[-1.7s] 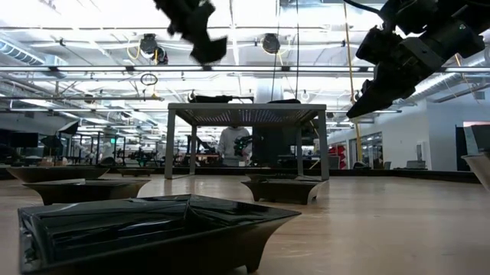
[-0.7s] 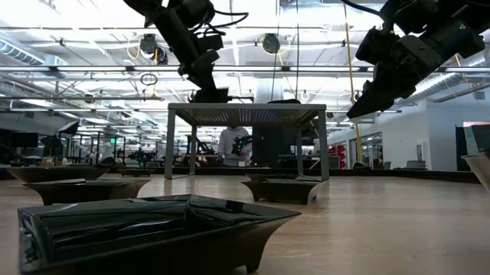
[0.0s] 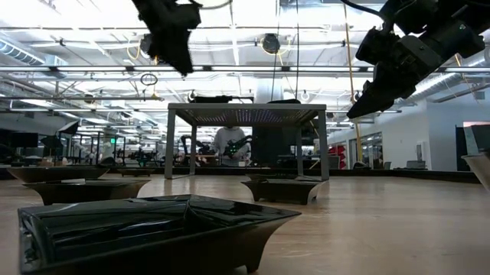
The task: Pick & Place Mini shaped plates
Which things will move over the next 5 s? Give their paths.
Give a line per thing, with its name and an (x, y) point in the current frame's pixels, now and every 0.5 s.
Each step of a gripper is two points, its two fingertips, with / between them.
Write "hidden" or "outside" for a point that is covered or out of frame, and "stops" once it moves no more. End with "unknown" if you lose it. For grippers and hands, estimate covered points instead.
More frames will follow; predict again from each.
black mini plate: hidden hidden hidden hidden hidden hidden (223, 23) (205, 70) (205, 90) (204, 101) (204, 101)
robot's left gripper: (189, 77)/(193, 73) (171, 77)/(167, 65) (137, 100)/(128, 80) (15, 146)/outside outside (60, 42)/(59, 41) (213, 26)/(213, 25) (196, 69)/(196, 69) (201, 89)/(201, 89) (205, 82)/(207, 80) (167, 83)/(165, 73)

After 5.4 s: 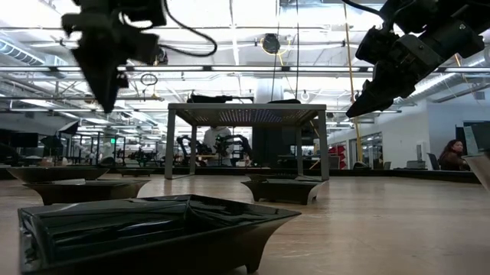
black square footed plate: (87, 191) (87, 191) (87, 191) (87, 191) (87, 191) (98, 192) (106, 192) stops
robot's left gripper: (107, 115)/(100, 106) (71, 162)/(66, 158) (82, 162)/(74, 162) (125, 151)/(105, 150) (143, 187)/(112, 186) (125, 197)/(111, 196) (173, 125)/(173, 125) (232, 55)/(232, 55) (148, 124)/(140, 117) (151, 158)/(125, 149) (141, 197)/(114, 192)

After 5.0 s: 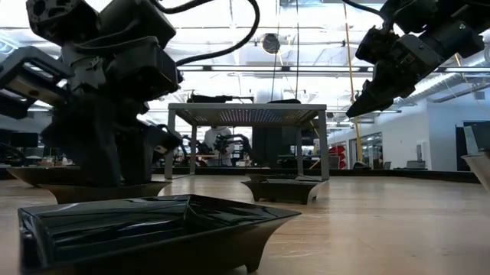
black square footed plate: (106, 192) (123, 184) (205, 81) (247, 66) (253, 76) (253, 98) (250, 102) hidden hidden hidden hidden
robot's left gripper: (141, 197)/(114, 192) (137, 192)/(136, 192) (213, 85)/(213, 85) (244, 65)/(244, 65) (250, 77)/(250, 77) (249, 99)/(249, 99) (245, 103)/(245, 103) (244, 101)/(246, 100) (248, 82)/(249, 81) (256, 83)/(244, 79) (265, 114)/(239, 115)

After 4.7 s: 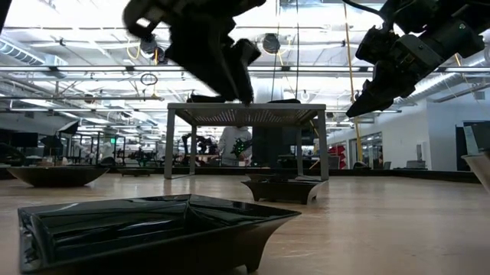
black square footed plate: (284, 190) (284, 190) (284, 190) (288, 142) (296, 61) (278, 36) (256, 63) (251, 81) (249, 91) (247, 94) (247, 96)
robot's left gripper: (252, 104)/(235, 100) (278, 128)/(251, 134) (292, 186)/(283, 196) (293, 188)/(293, 188) (306, 56)/(306, 56) (284, 16)/(284, 15) (264, 62)/(264, 62) (255, 76)/(255, 76) (259, 86)/(259, 86) (256, 90)/(256, 90) (254, 93)/(255, 93)

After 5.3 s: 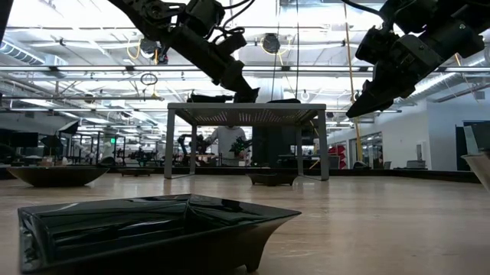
black square footed plate: (273, 180) (273, 180) (273, 180) (273, 180) (273, 180) (273, 180) (273, 180) (274, 180) (280, 133) (286, 87) (275, 62)
robot's left gripper: (254, 93)/(255, 94) (256, 88)/(258, 89) (271, 82)/(272, 82) (261, 90)/(259, 90) (260, 126)/(255, 127) (278, 169)/(274, 175) (275, 161)/(267, 176) (269, 173)/(263, 183) (259, 183)/(259, 183) (282, 130)/(282, 130) (275, 46)/(275, 47)
robot's right gripper: (350, 110)/(347, 115) (350, 110)/(347, 115) (350, 110)/(347, 115) (350, 110)/(347, 115) (350, 110)/(347, 115) (342, 103)/(340, 108) (340, 98)/(337, 104) stops

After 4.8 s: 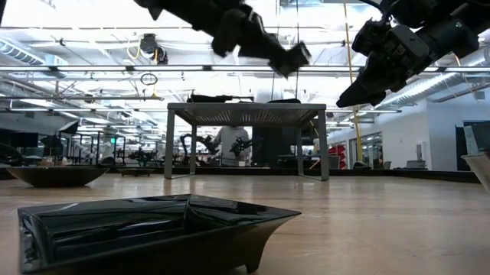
black square footed plate: (290, 60) (256, 69) (244, 91) (242, 94) (242, 94) (245, 96) (249, 101) stops
robot's left gripper: (288, 58)/(288, 58) (258, 70)/(258, 70) (248, 88)/(249, 88) (246, 91)/(246, 92) (246, 91)/(246, 91) (245, 91)/(247, 91) (251, 84)/(255, 83) (260, 84)/(261, 82) (233, 83)/(227, 73) (180, 55)/(149, 24) (174, 151)/(102, 86)

